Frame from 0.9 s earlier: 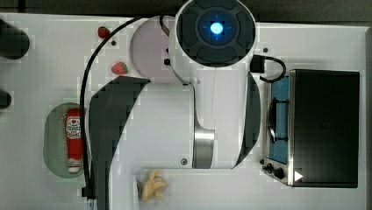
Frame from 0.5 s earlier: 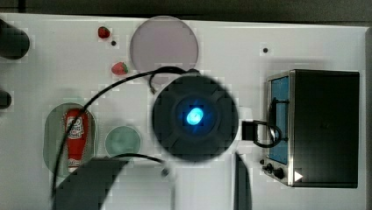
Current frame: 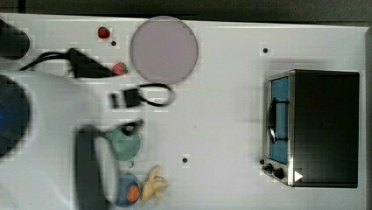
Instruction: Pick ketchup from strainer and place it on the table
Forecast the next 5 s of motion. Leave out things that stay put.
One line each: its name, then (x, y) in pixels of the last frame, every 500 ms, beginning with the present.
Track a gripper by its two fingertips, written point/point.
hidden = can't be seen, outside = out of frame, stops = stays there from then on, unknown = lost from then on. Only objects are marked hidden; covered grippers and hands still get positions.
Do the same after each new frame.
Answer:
red ketchup bottle: hidden (76, 138) (76, 138) (76, 138) (76, 137) (74, 136) (70, 135) (64, 123) (102, 105) (167, 109) hidden
gripper: (133, 118)/(98, 96) (70, 142)/(36, 135) (54, 140)/(21, 140) (74, 142)/(45, 143) (83, 144)/(56, 144) (90, 138)/(66, 137) (79, 137)/(62, 137) (70, 133)/(49, 130) (95, 110)/(73, 101) (178, 105)/(164, 91) (218, 125)/(207, 110)

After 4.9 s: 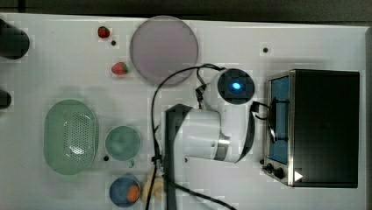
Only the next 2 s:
gripper: (215, 120)/(204, 104) (210, 132)/(195, 113) (205, 133)/(187, 112) (208, 89)/(182, 60) (202, 102)/(173, 72)

